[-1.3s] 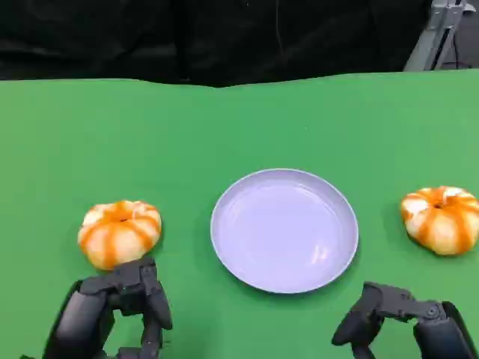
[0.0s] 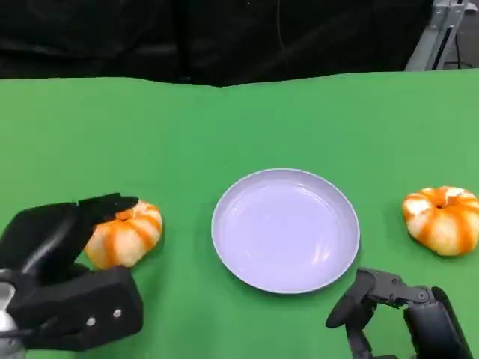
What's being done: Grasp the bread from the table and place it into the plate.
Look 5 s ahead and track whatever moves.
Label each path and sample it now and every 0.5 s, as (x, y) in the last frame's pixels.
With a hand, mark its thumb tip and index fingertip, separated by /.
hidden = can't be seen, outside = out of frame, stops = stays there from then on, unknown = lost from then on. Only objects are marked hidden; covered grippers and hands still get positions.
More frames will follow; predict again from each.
orange striped bread: (121, 234) (121, 234) (121, 234) (149, 197) (194, 185) (267, 194) (273, 205) (280, 216) (284, 225) stops
left robot hand: (112, 280)/(138, 200) (135, 254)/(131, 203) (131, 253)/(141, 209) (159, 220)/(166, 182) (199, 209)/(212, 168) (270, 220)/(286, 178) (275, 227)/(291, 169) (279, 235)/(297, 161) (273, 241)/(290, 158) (225, 241)/(238, 177) (192, 286)/(201, 243)
right robot hand: (350, 316)/(326, 326) (348, 319)/(324, 329) (347, 322)/(323, 333) (345, 322)/(320, 333) (343, 325)/(317, 335) (343, 331)/(319, 343) stops

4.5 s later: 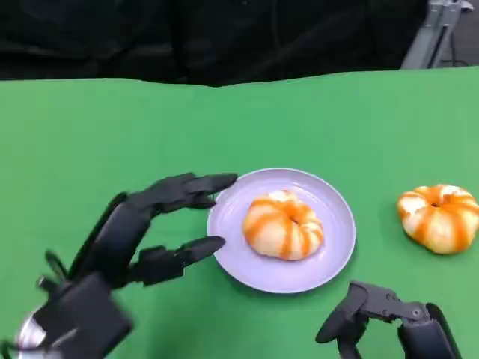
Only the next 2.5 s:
left robot hand: (225, 241)/(238, 177) (192, 286)/(201, 243) (159, 331)/(163, 310) (157, 327)/(164, 316) (155, 324)/(164, 322) (156, 325)/(165, 323)

